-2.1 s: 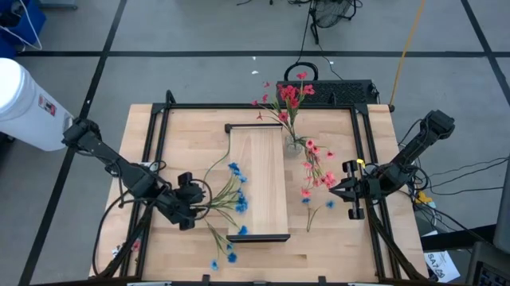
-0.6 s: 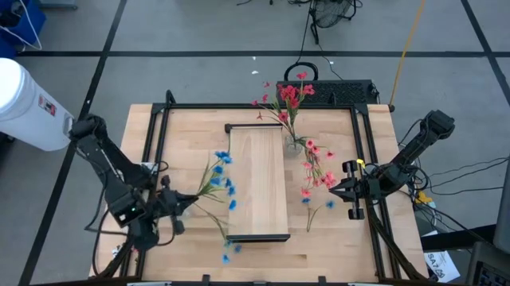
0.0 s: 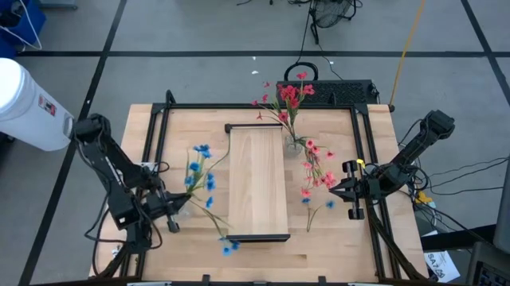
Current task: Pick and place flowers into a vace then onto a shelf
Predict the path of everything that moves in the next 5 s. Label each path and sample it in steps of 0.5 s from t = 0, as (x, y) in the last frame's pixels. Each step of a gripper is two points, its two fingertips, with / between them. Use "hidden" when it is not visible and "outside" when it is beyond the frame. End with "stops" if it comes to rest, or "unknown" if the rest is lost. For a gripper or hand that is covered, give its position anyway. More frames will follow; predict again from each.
blue flower bunch: (204, 194) (201, 200) (196, 208) (190, 213) (185, 216) (182, 213) (185, 211) stops
robot's left gripper: (192, 194)/(192, 194) (190, 199)/(190, 199) (189, 204)/(189, 205) (189, 203)/(190, 208) (187, 201)/(188, 206) (182, 191)/(183, 195) (179, 167)/(180, 171) (174, 153)/(175, 155) (166, 131)/(168, 134) (165, 122)/(168, 124) (157, 94)/(162, 97)

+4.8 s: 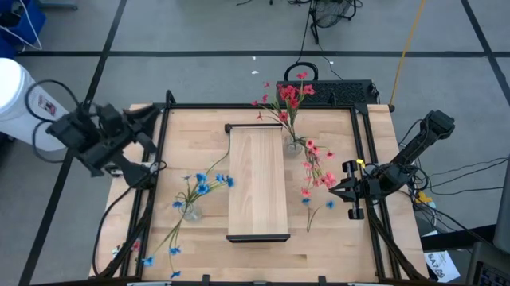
robot's left gripper: (157, 106)/(161, 109) (152, 82)/(158, 83) (179, 78)/(179, 78) (209, 110)/(210, 110) (211, 137)/(211, 137) (212, 145)/(213, 145) (214, 147)/(215, 148) (214, 153)/(221, 159) (214, 154)/(221, 162) (215, 157)/(221, 166) (217, 158)/(217, 158)

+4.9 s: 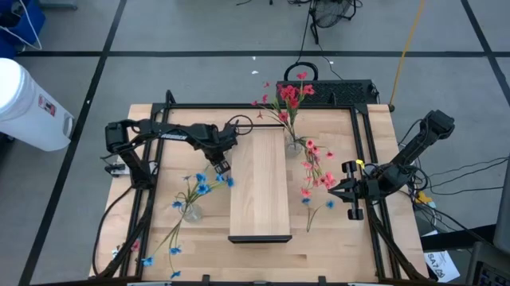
black tulip: (220, 153) (212, 134) (203, 116) (203, 117) (195, 131) (172, 149) (183, 179) (191, 187) (194, 189) (198, 188) (199, 186)
robot's left gripper: (217, 157)/(218, 160) (214, 149)/(214, 149) (205, 126)/(205, 126) (203, 133)/(203, 133) (198, 148)/(198, 148) (180, 169)/(180, 169) (184, 201)/(184, 202) (193, 205)/(193, 206) (195, 206)/(195, 206) (196, 201)/(196, 202) (196, 199)/(196, 200)

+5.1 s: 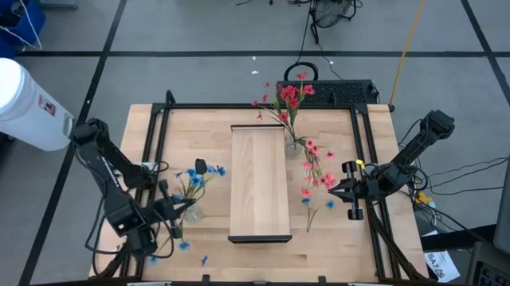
blue flower bunch: (190, 205) (198, 208) stops
black tulip: (199, 186) (201, 188) (198, 191) (201, 190) (204, 190) (206, 189) stops
robot's left gripper: (197, 200)/(197, 200) (201, 204)/(201, 205) (201, 208)/(201, 209) (200, 204)/(202, 212) (199, 200)/(203, 216) (199, 202)/(203, 218) (198, 206)/(201, 220) (196, 201)/(199, 213) (193, 200)/(196, 211) (188, 195)/(191, 207) (179, 187)/(182, 199)

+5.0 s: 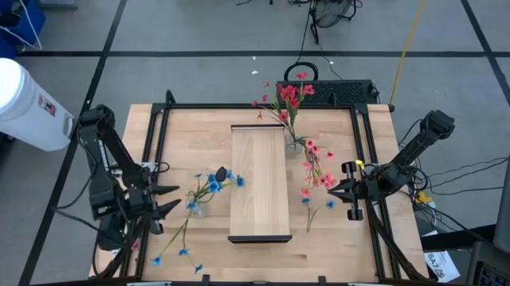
robot's left gripper: (179, 187)/(182, 199) (180, 194)/(182, 208) (197, 203)/(198, 217) (223, 204)/(222, 217) (253, 209)/(253, 223) (282, 207)/(285, 221) (302, 212)/(301, 226) (305, 194)/(307, 205) (319, 205)/(321, 213) (323, 210)/(324, 215) (319, 211)/(320, 216)

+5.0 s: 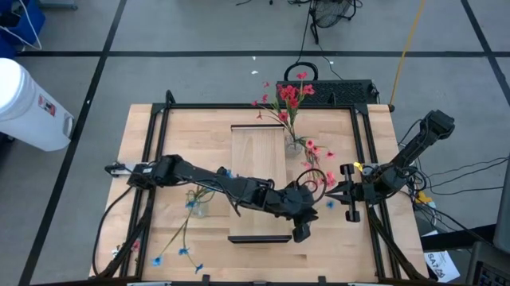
robot's left gripper: (319, 211)/(320, 216) (319, 217)/(320, 221) (319, 218)/(320, 222) (313, 235)/(312, 241) (273, 249)/(273, 256) (252, 261)/(252, 268) (213, 263)/(213, 270) (195, 241)/(194, 247) (195, 233)/(195, 239) stops
robot's right gripper: (326, 195)/(326, 195) (325, 196)/(325, 195) (325, 196)/(325, 196) (325, 196)/(325, 196) (324, 197)/(324, 196) (324, 197)/(324, 196) (336, 200)/(335, 199) (347, 185)/(347, 185) (336, 192)/(336, 192) (330, 190)/(330, 190) (315, 219)/(313, 210)

